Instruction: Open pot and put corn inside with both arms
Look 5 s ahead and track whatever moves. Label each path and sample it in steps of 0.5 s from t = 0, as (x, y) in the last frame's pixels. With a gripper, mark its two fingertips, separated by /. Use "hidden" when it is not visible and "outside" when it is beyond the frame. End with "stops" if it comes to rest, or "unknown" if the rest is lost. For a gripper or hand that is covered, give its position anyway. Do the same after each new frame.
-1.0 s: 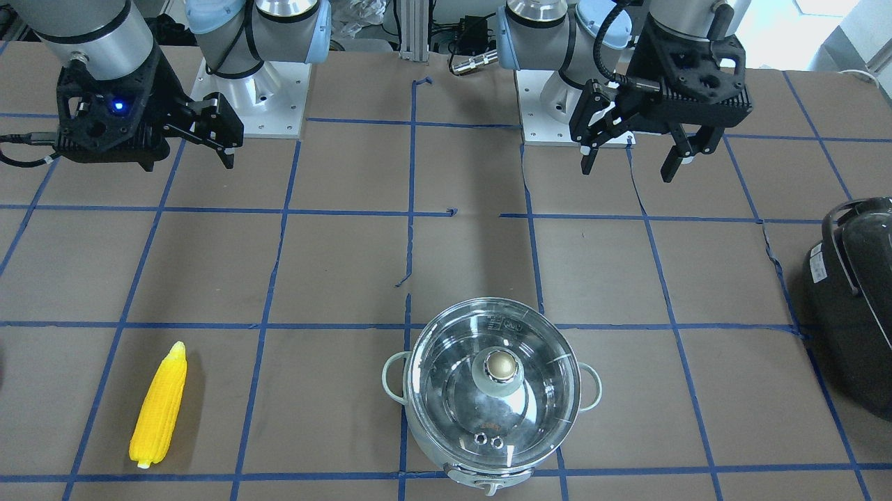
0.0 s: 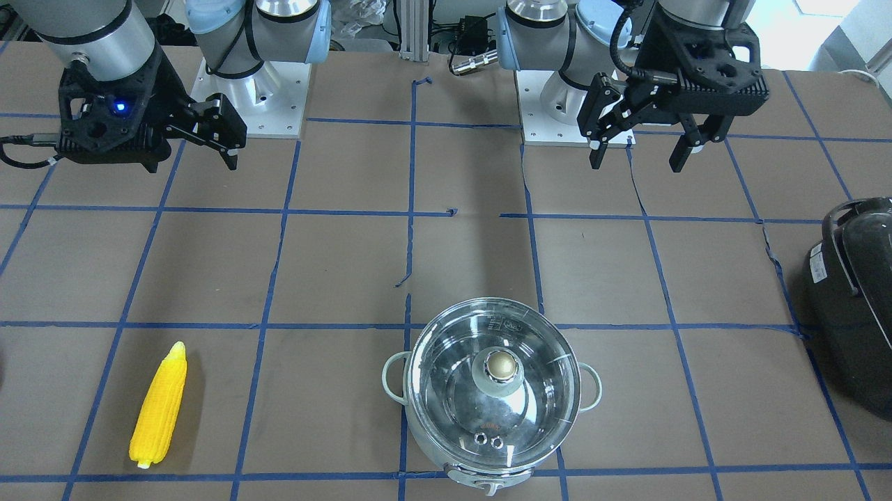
glass pot lid with knob: (493, 380) (493, 380) (493, 380) (493, 380) (493, 380) (493, 380) (493, 380) (493, 380) (495, 381) (499, 384) (568, 378)
robot's left gripper: (669, 169)/(596, 166) (679, 169)/(607, 170) (680, 176)/(608, 179) (663, 178)/(590, 179) (647, 209)/(575, 212) (560, 301)/(490, 304) (530, 348)/(463, 352) (524, 362)/(460, 367) (520, 365)/(471, 369) (521, 368)/(487, 370) (565, 353)/(530, 358)
robot's right gripper: (233, 165)/(159, 167) (231, 165)/(158, 167) (231, 164)/(158, 166) (231, 163)/(158, 165) (233, 167)/(160, 169) (224, 199)/(151, 200) (180, 297)/(110, 293) (171, 363)/(108, 357) (184, 398)/(126, 393) (191, 403)/(135, 399) (187, 403)/(143, 402)

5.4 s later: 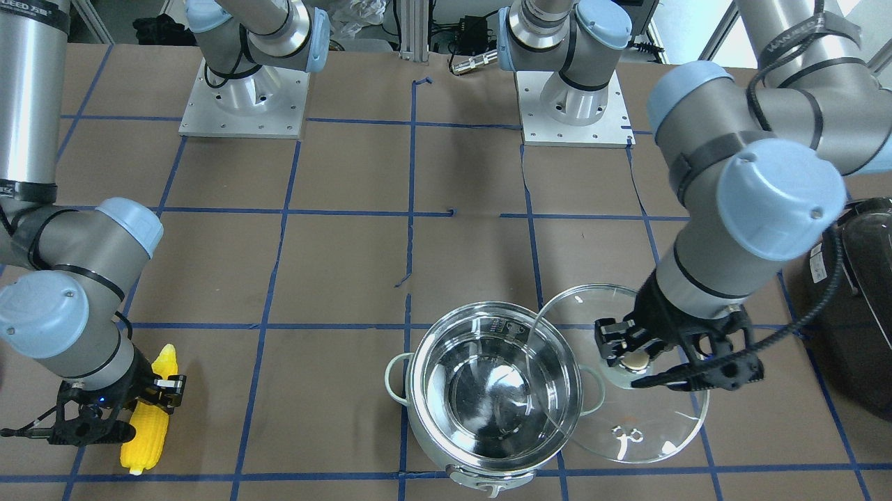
yellow corn cob: (151, 409) (256, 402) (361, 395) (436, 387) (475, 378) (495, 377) (494, 385) (494, 393) stops
glass pot lid with knob: (619, 373) (648, 361) (678, 350) (692, 345) stops
robot's left gripper: (642, 354)/(608, 359) (718, 333)/(688, 337) (724, 328)/(697, 331) (713, 333)/(688, 335) (726, 330)/(680, 334) (737, 314)/(683, 318) (715, 265)/(654, 272) (654, 193)/(587, 199) (646, 169)/(577, 172) stops
robot's right gripper: (170, 407)/(143, 408) (178, 410)/(146, 413) (331, 385)/(305, 387) (467, 367)/(443, 369) (501, 359)/(479, 365) (509, 357)/(468, 376) (504, 356)/(446, 380) (355, 328)/(282, 339) (232, 241)/(163, 236) (218, 198)/(146, 190) (216, 172)/(142, 165)

